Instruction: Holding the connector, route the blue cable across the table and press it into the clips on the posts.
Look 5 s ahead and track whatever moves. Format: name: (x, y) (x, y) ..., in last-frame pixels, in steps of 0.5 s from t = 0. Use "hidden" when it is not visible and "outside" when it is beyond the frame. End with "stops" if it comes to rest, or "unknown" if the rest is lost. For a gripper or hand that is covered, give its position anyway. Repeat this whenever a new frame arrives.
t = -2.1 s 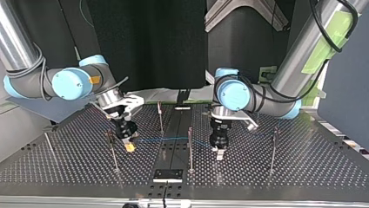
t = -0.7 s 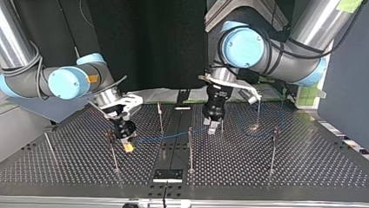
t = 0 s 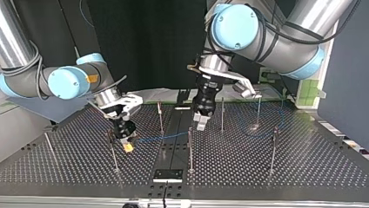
blue cable with connector: (227, 120) (227, 120) (227, 120) (227, 120) (227, 120) (227, 120) (227, 120) (227, 118) (226, 117) (223, 113) (221, 111)
robot's left gripper: (197, 123) (177, 123) (170, 130) (168, 132) (168, 140) (169, 142) (169, 140) (170, 133) (173, 128) (170, 115) (173, 102)
robot's right gripper: (132, 143) (132, 143) (133, 143) (133, 143) (133, 143) (133, 143) (132, 143) (134, 141) (139, 130) (137, 119) (135, 107)

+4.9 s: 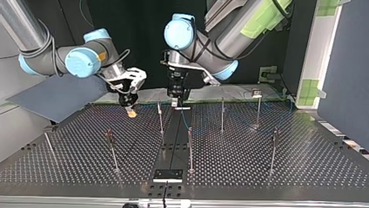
blue cable with connector: (221, 111) (220, 110) (219, 110) (218, 109) (217, 110) (216, 111) (215, 112) (214, 112) (213, 113) stops
robot's left gripper: (173, 105) (175, 88) (178, 85) (174, 92) (171, 97) (169, 100) (170, 104) (169, 113) (172, 119) (175, 118) (174, 113)
robot's right gripper: (135, 110) (138, 96) (140, 92) (138, 92) (136, 93) (131, 98) (128, 99) (127, 102) (124, 105) (123, 106) (120, 106)

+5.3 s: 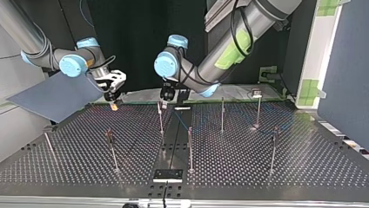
robot's left gripper: (165, 104) (156, 92) (151, 98) (148, 98) (148, 101) (147, 103) (144, 107) (145, 106) (143, 104) (145, 103) (142, 104)

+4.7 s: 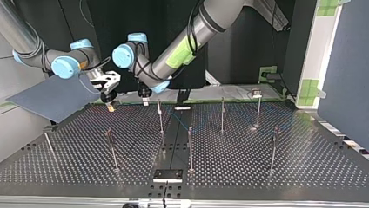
blue cable with connector: (208, 114) (205, 115) (201, 116) (195, 118) (191, 118) (188, 119) stops
robot's left gripper: (146, 102) (138, 107) (137, 117) (135, 121) (134, 126) (133, 138) (137, 146) (130, 147) (134, 132) (136, 125) (121, 123)
robot's right gripper: (115, 106) (111, 110) (104, 117) (91, 123) (85, 128) (82, 132) (84, 132) (79, 134) stops

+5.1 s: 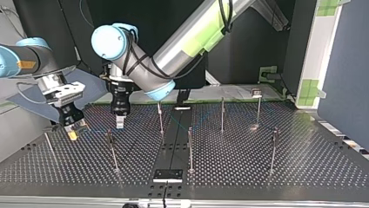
robot's left gripper: (119, 124) (122, 127) (133, 126) (151, 121) (155, 118) (154, 107) (167, 95) (176, 83) (184, 70) (193, 58) (197, 53)

